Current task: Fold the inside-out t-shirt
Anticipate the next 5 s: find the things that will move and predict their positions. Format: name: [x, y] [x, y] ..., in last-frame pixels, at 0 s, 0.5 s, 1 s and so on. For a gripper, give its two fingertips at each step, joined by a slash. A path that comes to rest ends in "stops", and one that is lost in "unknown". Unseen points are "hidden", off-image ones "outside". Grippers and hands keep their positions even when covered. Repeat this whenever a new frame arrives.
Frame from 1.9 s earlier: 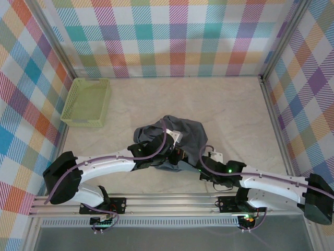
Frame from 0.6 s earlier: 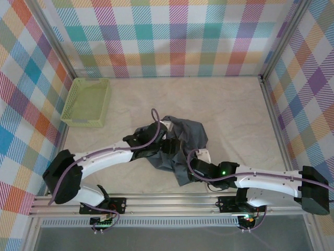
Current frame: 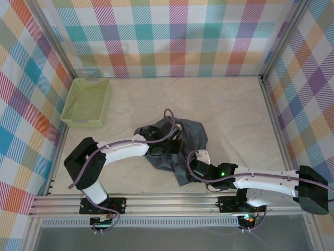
dark grey t-shirt: [174, 146] [174, 146] [174, 146] [174, 146] [174, 146] [174, 146] [173, 145] [171, 141] [173, 139] [178, 141] [175, 138]
robot's left gripper: [178, 146]/[178, 146] [162, 144]/[163, 144] [163, 143]/[163, 143] [163, 143]/[163, 143] [163, 144]/[163, 144] [163, 144]/[163, 144] [160, 137]/[161, 137] [150, 120]/[150, 120] [186, 133]/[188, 133] [143, 126]/[156, 124] [149, 132]/[151, 132]
robot's right gripper: [189, 171]/[201, 169] [183, 172]/[194, 168] [186, 167]/[192, 165] [186, 166]/[191, 164] [186, 166]/[190, 164] [190, 167]/[193, 166] [195, 161]/[195, 160] [192, 146]/[192, 146] [226, 129]/[226, 129] [237, 144]/[238, 144] [232, 142]/[232, 143]

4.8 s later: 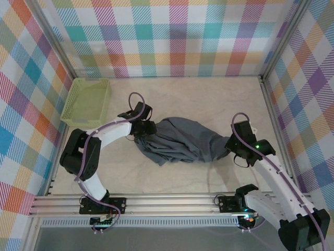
dark grey t-shirt: [178, 141] [171, 134] [163, 126] [167, 134] stops
robot's left gripper: [143, 133]/[153, 130] [131, 99]/[132, 99] [163, 102]/[164, 102] [159, 136]/[173, 137] [150, 140]/[162, 138] [151, 147]/[156, 147] [147, 152]/[152, 151] [146, 153]/[151, 152] [145, 150]/[153, 148] [158, 140]/[168, 138] [159, 142]/[159, 142]
robot's right gripper: [235, 144]/[235, 144] [222, 121]/[222, 121] [228, 109]/[228, 109] [214, 119]/[227, 123] [177, 139]/[190, 136] [169, 134]/[175, 132] [165, 137]/[174, 134] [171, 132]/[171, 132] [172, 120]/[173, 120] [168, 128]/[168, 128] [182, 121]/[182, 121]

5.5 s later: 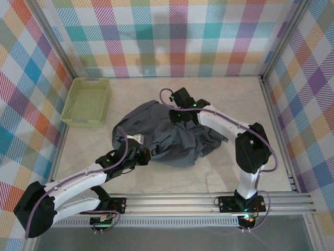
robot's left gripper: [150, 154]/[150, 154] [147, 155]/[148, 155] [149, 155]/[150, 155] [148, 155]/[150, 155] [143, 149]/[149, 148] [150, 145]/[161, 147] [154, 141]/[159, 142] [161, 148]/[162, 148] [164, 145]/[166, 145] [165, 145]/[167, 145] [160, 143]/[163, 143]
robot's right gripper: [173, 117]/[177, 116] [162, 146]/[171, 142] [160, 144]/[169, 143] [163, 140]/[163, 140] [169, 139]/[169, 139] [167, 141]/[167, 141] [170, 145]/[171, 145] [185, 145]/[192, 144] [175, 153]/[182, 152] [176, 152]/[179, 151] [182, 152]/[183, 152]

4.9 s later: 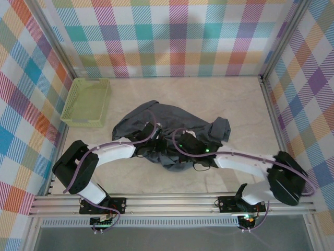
robot's left gripper: [161, 144]/[164, 144] [156, 146]/[165, 146] [165, 149]/[173, 153] [168, 150]/[178, 155] [173, 147]/[173, 147] [169, 143]/[169, 143] [164, 141]/[164, 141] [160, 140]/[160, 140] [173, 141]/[173, 141] [167, 140]/[169, 141] [155, 139]/[162, 141]
robot's right gripper: [182, 153]/[183, 153] [186, 155]/[186, 155] [182, 154]/[182, 154] [180, 154]/[180, 154] [183, 147]/[183, 147] [182, 141]/[192, 140] [174, 154]/[183, 148] [176, 146]/[176, 146] [188, 141]/[190, 140] [181, 147]/[189, 141] [176, 156]/[182, 153]

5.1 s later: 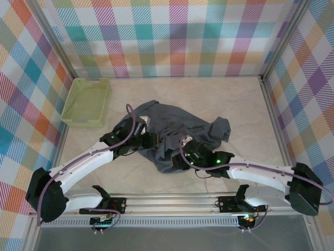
robot's left gripper: [148, 138]/[156, 139] [143, 144]/[152, 144] [147, 145]/[156, 145] [157, 147]/[165, 148] [168, 149]/[176, 153] [168, 146]/[175, 149] [172, 147]/[173, 147] [166, 136]/[166, 136] [160, 147]/[160, 147] [150, 151]/[156, 151] [164, 153]/[171, 153]
robot's right gripper: [173, 159]/[180, 157] [167, 157]/[175, 158] [174, 157]/[174, 157] [181, 149]/[182, 150] [180, 148]/[181, 148] [180, 149]/[181, 149] [190, 145]/[190, 145] [197, 139]/[197, 139] [190, 144]/[191, 144] [185, 141]/[185, 141] [184, 140]/[184, 140]

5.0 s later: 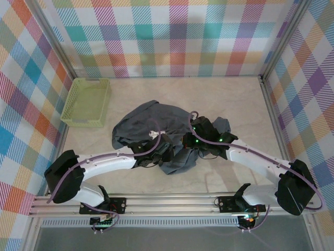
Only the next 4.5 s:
robot's left gripper: [164, 153]/[171, 153] [167, 151]/[173, 150] [166, 148]/[168, 148] [162, 146]/[162, 146] [152, 162]/[152, 162] [154, 164]/[154, 164] [154, 169]/[154, 169] [152, 168]/[152, 168] stops
robot's right gripper: [184, 140]/[184, 140] [183, 140]/[184, 140] [184, 140]/[184, 140] [188, 139]/[189, 139] [191, 151]/[191, 151] [198, 164]/[199, 165] [195, 172]/[203, 174] [186, 170]/[193, 170] [183, 173]/[190, 173] [185, 175]/[187, 174]

